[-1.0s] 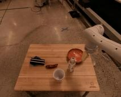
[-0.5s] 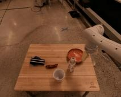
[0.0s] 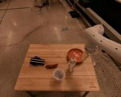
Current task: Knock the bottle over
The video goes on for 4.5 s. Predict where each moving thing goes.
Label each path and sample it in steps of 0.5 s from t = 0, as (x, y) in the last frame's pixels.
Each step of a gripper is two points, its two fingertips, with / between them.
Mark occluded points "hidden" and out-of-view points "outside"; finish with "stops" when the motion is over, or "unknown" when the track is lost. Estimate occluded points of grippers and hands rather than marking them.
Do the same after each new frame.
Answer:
clear plastic bottle: (72, 65) (72, 65) (72, 65) (72, 65) (72, 65) (71, 64) (71, 64) (69, 63) (67, 62) (64, 59)
robot's right gripper: (94, 55)/(82, 61) (94, 55)/(82, 61) (94, 55)/(82, 61) (93, 57)/(82, 63) (89, 59)/(79, 66) (86, 59)/(76, 66) (82, 57)/(72, 65) (77, 55)/(68, 63) (74, 53)/(66, 61) (72, 52)/(64, 61)

